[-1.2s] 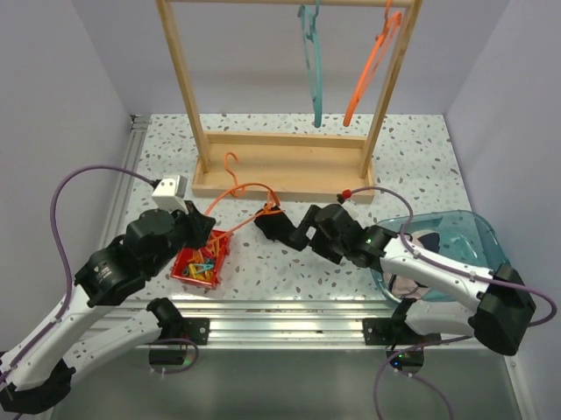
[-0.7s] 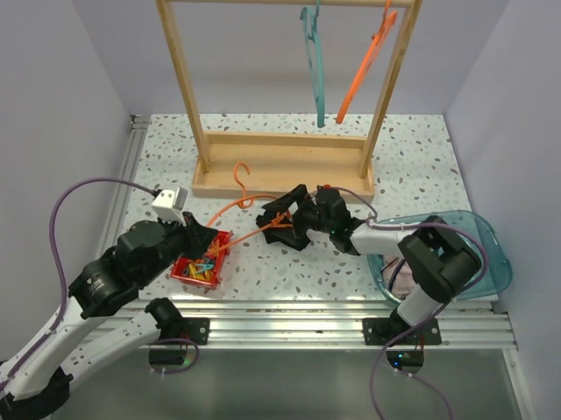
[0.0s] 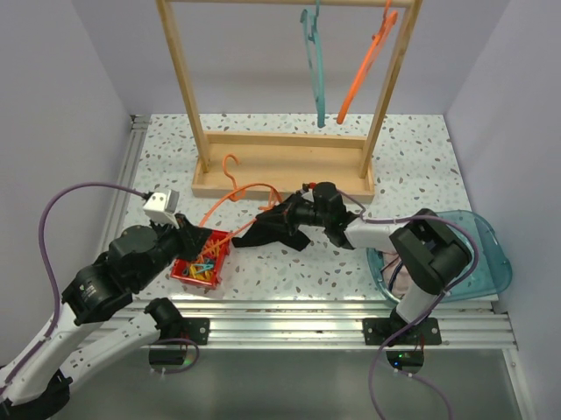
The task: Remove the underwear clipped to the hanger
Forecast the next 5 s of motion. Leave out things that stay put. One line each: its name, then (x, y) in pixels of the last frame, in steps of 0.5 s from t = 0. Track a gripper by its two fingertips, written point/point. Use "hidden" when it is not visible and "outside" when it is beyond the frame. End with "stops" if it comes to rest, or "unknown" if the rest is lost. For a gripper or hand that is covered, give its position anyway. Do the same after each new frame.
orange plastic hanger: (238, 208) (232, 208) (190, 179) (177, 183) (186, 142) (213, 76) (204, 52) (217, 55) (218, 59) stops
orange clothespin: (268, 213) (271, 212) (218, 256) (210, 255) stops
robot's left gripper: (207, 229)/(210, 229) (205, 225)/(209, 226) (167, 208)/(171, 208) (151, 214)/(155, 213) (163, 174)/(167, 174) (202, 115)/(207, 116) (192, 75)/(197, 76) (203, 76)/(209, 77) (147, 94)/(192, 93) (131, 170)/(168, 167) (139, 185)/(174, 184)
robot's right gripper: (257, 219)/(257, 220) (262, 226)/(263, 226) (223, 273)/(224, 274) (191, 266)/(209, 265) (232, 283)/(254, 280) (266, 296)/(287, 291) (271, 296)/(292, 291) (274, 293)/(297, 288) (264, 267)/(293, 262) (263, 231)/(289, 228) (278, 230)/(278, 230)

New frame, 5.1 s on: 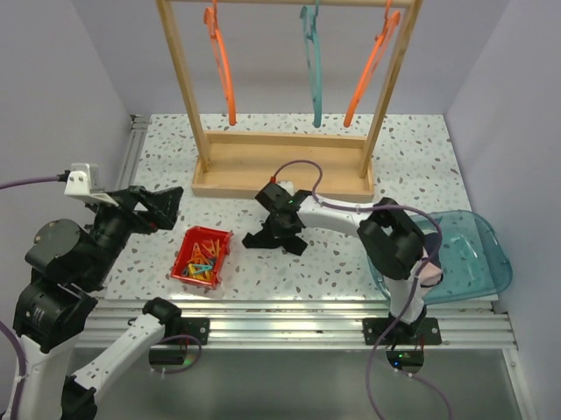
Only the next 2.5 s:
black underwear: (276, 237) (341, 219) (409, 254) stops
robot's left gripper: (145, 186)/(180, 186) (178, 180)/(210, 186) (206, 185)/(235, 193) (210, 185)/(238, 192) (209, 183)/(238, 191) (208, 180)/(238, 185)
robot's right gripper: (282, 235)/(283, 235) (360, 213)/(361, 213) (405, 235)/(430, 253) (381, 195)/(415, 209) (371, 199)/(403, 202) (364, 219)/(392, 215)

